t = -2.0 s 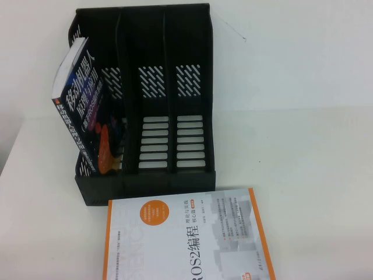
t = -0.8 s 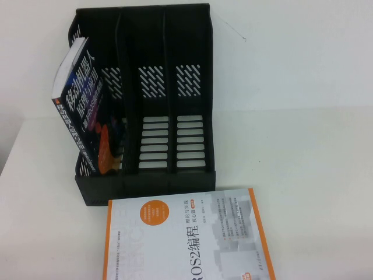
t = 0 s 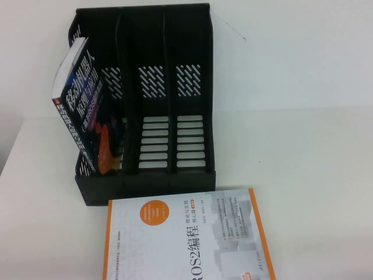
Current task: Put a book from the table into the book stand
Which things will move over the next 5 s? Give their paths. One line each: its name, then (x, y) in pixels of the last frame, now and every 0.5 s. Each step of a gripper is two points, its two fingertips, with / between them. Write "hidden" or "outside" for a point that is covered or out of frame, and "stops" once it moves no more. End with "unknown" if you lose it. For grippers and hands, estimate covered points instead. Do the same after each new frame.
white and orange ROS2 book: (189, 249) (189, 249) (189, 249) (189, 249) (189, 249) (189, 249) (189, 249) (189, 249) (189, 249) (171, 249) (153, 249)
left gripper: outside outside outside outside outside outside (53, 269)/(49, 279) (64, 231)/(60, 255) (58, 216)/(65, 239) (58, 219)/(63, 237) (57, 222)/(61, 235)
right gripper: outside outside outside outside outside outside (353, 235)/(358, 249) (280, 232)/(286, 244) (254, 242)/(260, 253) (235, 239)/(241, 250) (216, 236)/(221, 248)

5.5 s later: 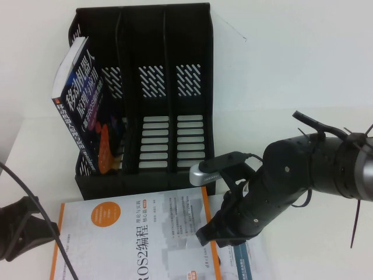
white and orange ROS2 book: (136, 250) (135, 250) (135, 250) (136, 250) (135, 250) (135, 250) (139, 250) (147, 246) (134, 242) (105, 218) (94, 165)
left gripper: (57, 225)/(59, 233) (65, 214)/(66, 220) (59, 214)/(59, 220) (72, 223)/(64, 247) (53, 226)/(47, 248) (56, 234)/(48, 255) (71, 230)/(63, 250) (77, 231)/(70, 243) (64, 221)/(58, 231) (43, 183)/(38, 190) (38, 120)/(32, 125)
right gripper: (196, 233)/(202, 245) (196, 237)/(202, 249) (221, 219)/(227, 231) (341, 198)/(350, 214) outside outside outside outside outside outside outside

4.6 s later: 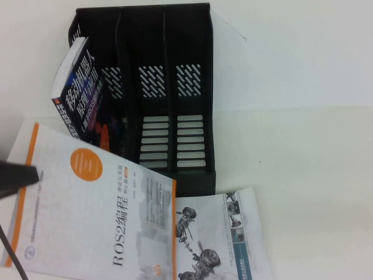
white and orange ROS2 book: (99, 212) (93, 153) (88, 95) (91, 64) (109, 74) (115, 90) (126, 93) (135, 90) stops
left gripper: (38, 174)/(33, 181) (38, 107)/(32, 111) (38, 40)/(31, 42) (50, 4)/(42, 4) (80, 13)/(72, 15) (94, 16)/(85, 22) (96, 12)/(86, 22) outside outside outside outside

